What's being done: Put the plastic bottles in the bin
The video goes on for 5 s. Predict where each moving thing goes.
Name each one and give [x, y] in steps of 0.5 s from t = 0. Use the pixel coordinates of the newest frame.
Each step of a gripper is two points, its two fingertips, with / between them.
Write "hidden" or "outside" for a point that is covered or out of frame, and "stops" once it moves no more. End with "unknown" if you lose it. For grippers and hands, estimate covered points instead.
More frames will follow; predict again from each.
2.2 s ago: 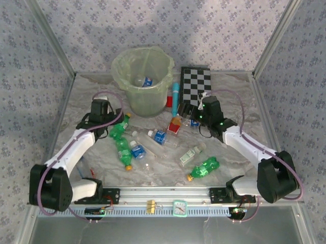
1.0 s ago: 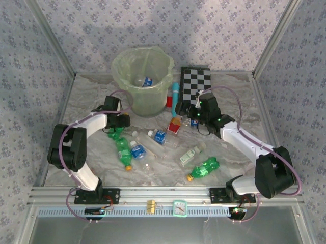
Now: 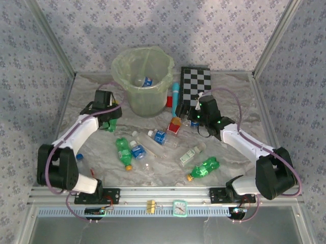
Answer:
green soda bottle: [112, 117] [101, 97] [120, 76] [145, 62] hidden hidden [155, 79] stops
green soda bottle: [204, 168] [204, 168] [204, 168] [204, 168] [204, 168] [204, 168] [204, 168] [202, 169] [200, 168] [199, 168] [192, 141]
robot's left gripper: [108, 113]/[117, 111] [93, 95]/[103, 91] [109, 58]/[117, 56] [141, 55]/[149, 54] [148, 68]/[158, 69] [144, 65]/[162, 67] [139, 91]/[157, 94] [143, 120]/[159, 120] [142, 117]/[158, 118] [141, 118]/[158, 118] [147, 113]/[162, 113]
robot's right gripper: [178, 109]/[193, 113] [179, 108]/[194, 111] [183, 109]/[198, 113] [189, 111]/[203, 114] [191, 110]/[206, 113] [193, 112]/[210, 116] [206, 127]/[224, 136] [202, 155]/[218, 166] [201, 158]/[213, 169] [203, 160]/[211, 168] [198, 125]/[206, 130]

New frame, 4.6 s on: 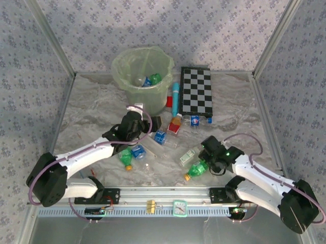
green soda bottle: [199, 168] [191, 134] [181, 123] [179, 119] [177, 116] [167, 94] [153, 61] hidden hidden hidden hidden
robot's left gripper: [141, 118]/[158, 118] [151, 112]/[165, 113] [167, 120]/[178, 125] [174, 122]/[183, 126] [176, 121]/[182, 123] [169, 112]/[176, 115] [151, 66]/[160, 70] [141, 69]/[150, 70] [140, 74]/[154, 76] [135, 72]/[152, 74] [133, 91]/[150, 93]
robot's right gripper: [203, 157]/[211, 164] [193, 119]/[202, 123] [180, 106]/[188, 110] [177, 105]/[185, 109] [179, 101]/[191, 107] [201, 102]/[213, 111] [203, 106]/[215, 117] [205, 109]/[217, 118] [204, 109]/[217, 118] [199, 114]/[212, 123] [196, 129]/[209, 140]

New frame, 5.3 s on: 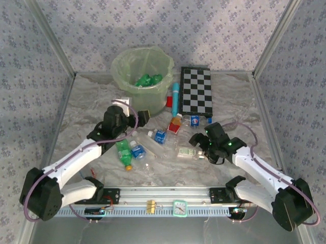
clear bottle with white and green label: [191, 154] [190, 154] [188, 150] [184, 140] [181, 129] [179, 123] [179, 119] [177, 116] [169, 89] [144, 59] [143, 63]
robot's left gripper: [130, 111]/[146, 111] [123, 111]/[140, 111] [122, 113]/[139, 112] [126, 115]/[142, 114] [147, 117]/[159, 118] [171, 121]/[181, 124] [179, 123]/[185, 124] [176, 124]/[183, 125] [168, 95]/[175, 99] [137, 59]/[147, 63] [135, 69]/[146, 71]
robot's right gripper: [192, 143]/[206, 155] [189, 144]/[201, 157] [190, 148]/[199, 157] [190, 141]/[196, 147] [185, 112]/[190, 115] [181, 105]/[185, 108] [181, 104]/[185, 107] [187, 99]/[197, 107] [199, 104]/[210, 114] [197, 106]/[208, 117] [197, 107]/[208, 117]

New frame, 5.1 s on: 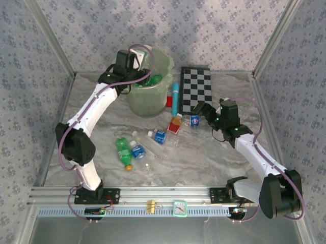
clear bottle with white and green label: [144, 65] hidden hidden hidden [146, 82] stops
clear Pepsi bottle with blue cap: [196, 121] [196, 121] [195, 121] [195, 122] [194, 123] [195, 120] [195, 114] [185, 113] [180, 114] [176, 111] [173, 104]
robot's left gripper: [135, 70]/[147, 73] [136, 69]/[155, 75] [134, 84]/[153, 90] [137, 116]/[152, 118] [133, 117]/[150, 117] [133, 117]/[149, 117] [147, 113]/[162, 115] [168, 117]/[180, 121] [172, 121]/[182, 124] [174, 121]/[180, 123] [167, 110]/[174, 114]
robot's right gripper: [197, 108]/[208, 118] [199, 109]/[210, 121] [199, 114]/[207, 128] [196, 112]/[202, 126] [197, 115]/[201, 125] [200, 115]/[203, 123] [200, 105]/[204, 111] [185, 104]/[190, 108] [181, 105]/[185, 109] [179, 102]/[187, 109] [195, 95]/[206, 104]

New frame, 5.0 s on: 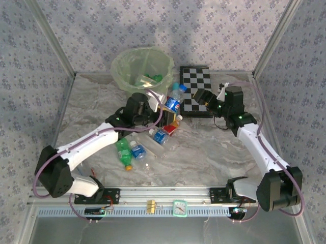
clear Pepsi bottle with blue cap: [173, 104] [166, 91] [159, 78] [153, 65] [150, 68] stops
amber bottle with red label: [172, 126] [172, 126] [172, 126] [172, 126] [172, 126] [172, 126] [172, 126] [172, 126] [172, 125] [173, 111] [174, 112]
robot's left gripper: [167, 111]/[175, 115] [142, 73]/[152, 76] [135, 70]/[145, 72] [135, 75]/[150, 77] [124, 72]/[141, 73] [119, 100]/[136, 98] [115, 115]/[131, 110] [114, 118]/[130, 113] [117, 116]/[133, 112] [136, 114]/[148, 113] [157, 117]/[169, 119]
robot's right gripper: [195, 95]/[206, 104] [199, 102]/[209, 113] [197, 106]/[207, 116] [196, 107]/[207, 117] [185, 108]/[199, 115] [176, 115]/[190, 122] [169, 119]/[181, 126] [168, 118]/[178, 125] [170, 118]/[177, 123] [172, 103]/[178, 107] [172, 104]/[179, 107]

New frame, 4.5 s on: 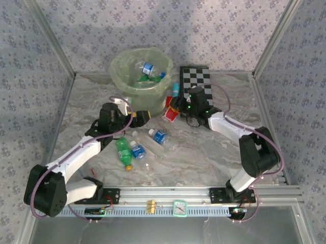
amber bottle with red label: [173, 111] [174, 112] [174, 112] [174, 112] [172, 93] [148, 69] [146, 65] [155, 80] stops
robot's left gripper: [136, 114]/[149, 113] [158, 117]/[169, 119] [170, 119]/[178, 120] [171, 118]/[177, 119] [167, 99]/[174, 101] [139, 69]/[149, 71] [140, 71]/[149, 72] [143, 73]/[159, 75] [121, 81]/[140, 80] [101, 120]/[117, 111] [105, 129]/[118, 118]
robot's right gripper: [172, 102]/[178, 107] [172, 104]/[179, 107] [172, 105]/[178, 107] [177, 101]/[187, 104] [191, 100]/[205, 105] [190, 103]/[204, 108] [189, 105]/[202, 109] [183, 110]/[197, 112] [166, 117]/[180, 114] [153, 133]/[165, 126] [155, 139]/[165, 131]

